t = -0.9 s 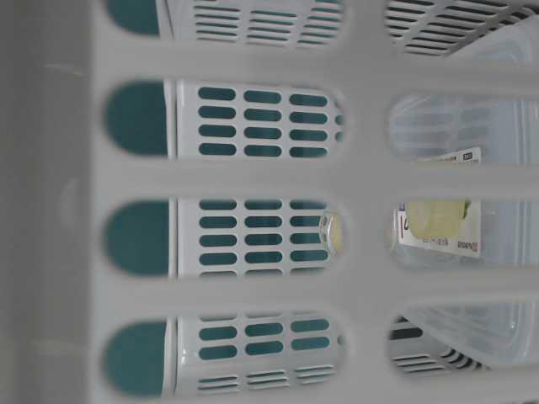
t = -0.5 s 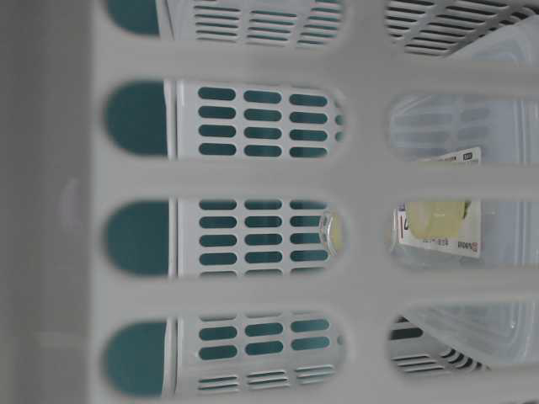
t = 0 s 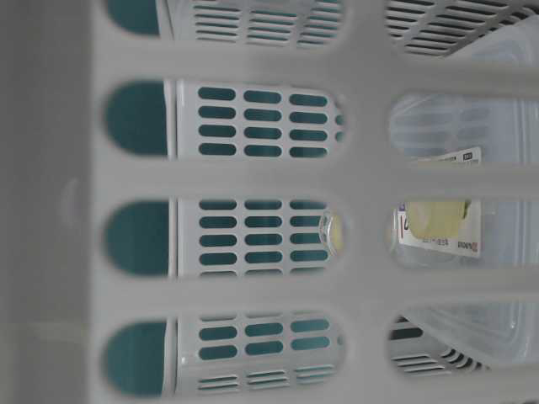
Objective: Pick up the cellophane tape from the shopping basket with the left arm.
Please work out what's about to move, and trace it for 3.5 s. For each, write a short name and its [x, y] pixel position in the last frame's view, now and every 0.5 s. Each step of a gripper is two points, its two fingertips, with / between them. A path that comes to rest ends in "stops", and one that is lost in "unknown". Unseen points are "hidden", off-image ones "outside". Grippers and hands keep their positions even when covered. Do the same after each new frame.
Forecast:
yellowish cellophane tape roll: [436, 201] [436, 201] [436, 201] [436, 201] [424, 202] [316, 184] [193, 202] [117, 215]
black robot gripper: outside [250, 210]/[252, 222] [375, 210]/[361, 220] [447, 207]/[425, 211] [448, 200]/[428, 205] [332, 184]/[320, 191] [212, 196]/[203, 202] [137, 205]/[131, 210]

